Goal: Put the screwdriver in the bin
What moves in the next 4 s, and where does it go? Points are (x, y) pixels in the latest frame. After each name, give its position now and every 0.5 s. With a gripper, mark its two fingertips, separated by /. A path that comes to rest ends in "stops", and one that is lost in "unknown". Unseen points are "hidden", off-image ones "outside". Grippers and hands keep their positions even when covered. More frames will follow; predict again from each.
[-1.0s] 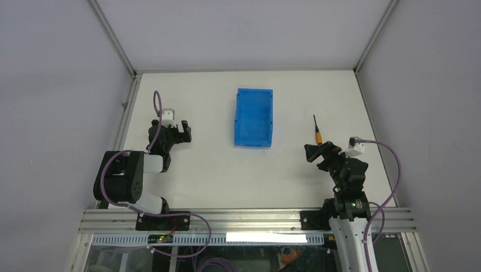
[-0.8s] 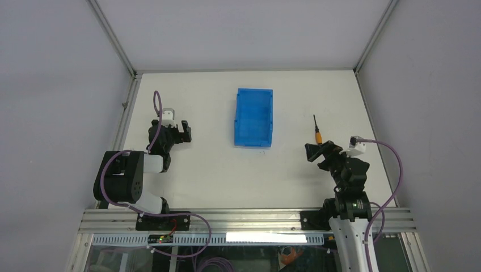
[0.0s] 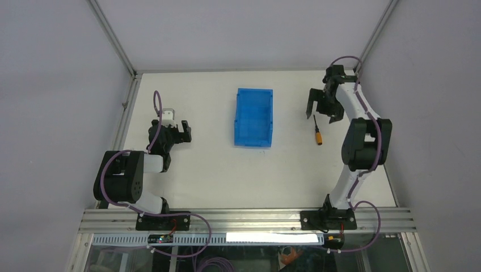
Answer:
orange-handled screwdriver: (317, 130) (317, 130) (322, 117) (281, 108) (255, 115) (249, 124) stops
robot's right gripper: (309, 117)/(330, 121) (316, 136)/(321, 137) (322, 123)/(324, 123) (296, 111)/(298, 111) (248, 118)/(250, 119) (248, 127)/(256, 126) (246, 100)/(268, 99) (294, 123)/(316, 127) (315, 142)/(335, 152)

